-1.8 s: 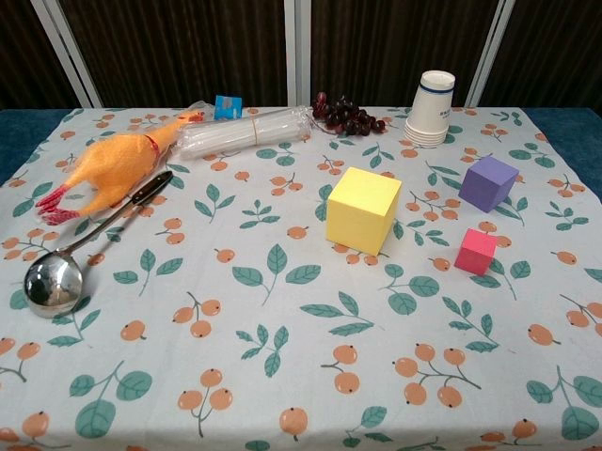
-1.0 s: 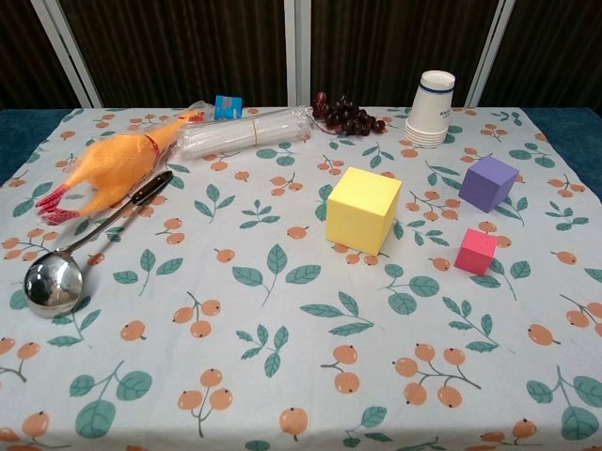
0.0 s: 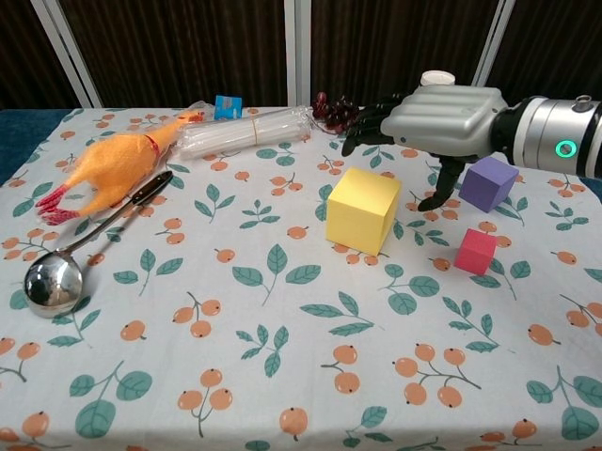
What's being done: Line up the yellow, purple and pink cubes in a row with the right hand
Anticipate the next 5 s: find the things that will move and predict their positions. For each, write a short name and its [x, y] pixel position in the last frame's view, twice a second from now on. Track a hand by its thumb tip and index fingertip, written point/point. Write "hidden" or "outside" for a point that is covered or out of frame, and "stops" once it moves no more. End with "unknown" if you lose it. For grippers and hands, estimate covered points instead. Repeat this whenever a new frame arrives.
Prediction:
yellow cube: [363, 210] [359, 210] [368, 188] [364, 188] [356, 198] [355, 201] [355, 201] [352, 203] [352, 212] [356, 215] [357, 215]
five-fingered robot hand: [420, 208]/[344, 153] [385, 218]/[315, 172] [389, 197]/[342, 152] [379, 198]/[349, 152] [377, 203]/[338, 132] [412, 177]/[368, 91] [398, 176]/[350, 98] [387, 192]/[336, 113] [383, 217]/[335, 133] [413, 203]/[365, 117] [490, 178]/[452, 122]

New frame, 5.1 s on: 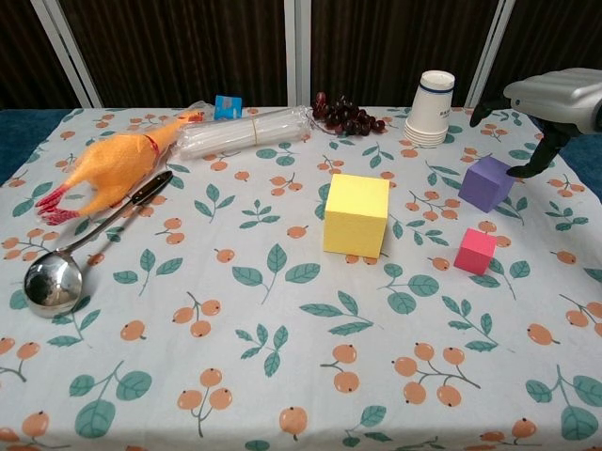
purple cube: [488, 183] [488, 183] [486, 183] [468, 182] [428, 190] [419, 204] [412, 210] [406, 211] stops
five-fingered robot hand: [508, 172]/[472, 124] [522, 186]/[483, 144] [503, 189]/[473, 159] [482, 190]/[458, 158] [440, 200]/[420, 165] [432, 214]/[412, 178] [423, 219]/[404, 183] [413, 222]/[393, 184] [413, 231]/[387, 185] [438, 231]/[408, 180] [427, 237]/[398, 186]

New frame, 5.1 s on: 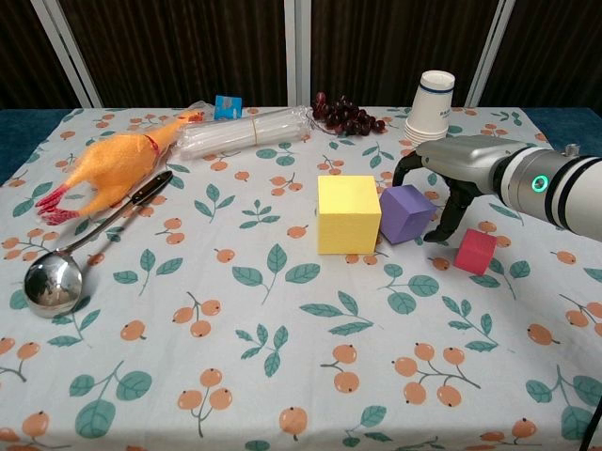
purple cube: [406, 214] [404, 216] [404, 216] [404, 216] [404, 217] [403, 219] [403, 219] [403, 219] [401, 219] [393, 222] [388, 221]
five-fingered robot hand: [425, 238]/[396, 187] [436, 243]/[408, 190] [454, 204]/[427, 154] [438, 221]/[406, 179] [427, 235]/[395, 192] [424, 235]/[393, 193] [434, 224]/[402, 177] [438, 219]/[404, 162] [425, 222]/[389, 162] [416, 225]/[380, 165] [417, 223]/[380, 163]

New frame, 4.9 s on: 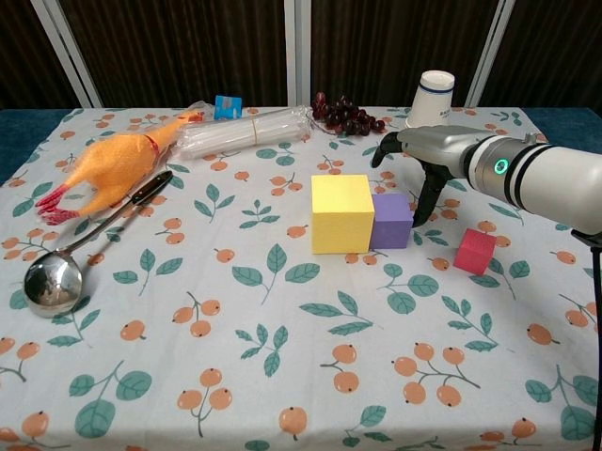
pink cube: [475, 252] [475, 252] [475, 252] [475, 252] [472, 251] [473, 214] [434, 213] [428, 215] [428, 221] stops
five-fingered robot hand: [411, 225]/[373, 165] [439, 214]/[405, 154] [503, 239]/[451, 194] [499, 253]/[446, 214] [488, 259]/[458, 239] [486, 224]/[464, 200] [442, 222]/[426, 195] [432, 224]/[418, 197] [431, 231]/[416, 202] [441, 226]/[420, 189] [434, 225]/[410, 183]

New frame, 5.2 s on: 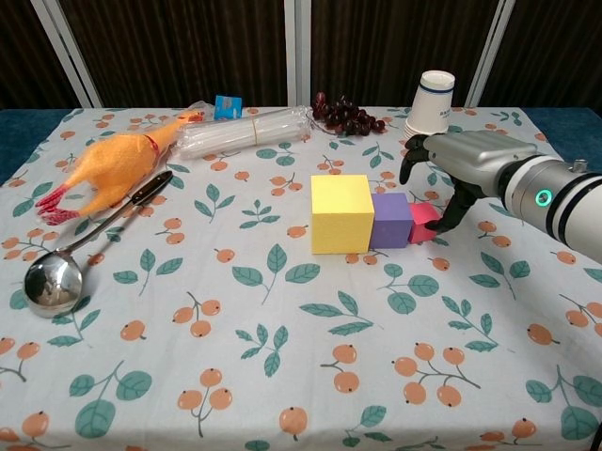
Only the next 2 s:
five-fingered robot hand: [426, 225]/[403, 182] [465, 210]/[440, 166] [440, 222]/[415, 175] [434, 222]/[409, 174] [439, 221]/[417, 171]

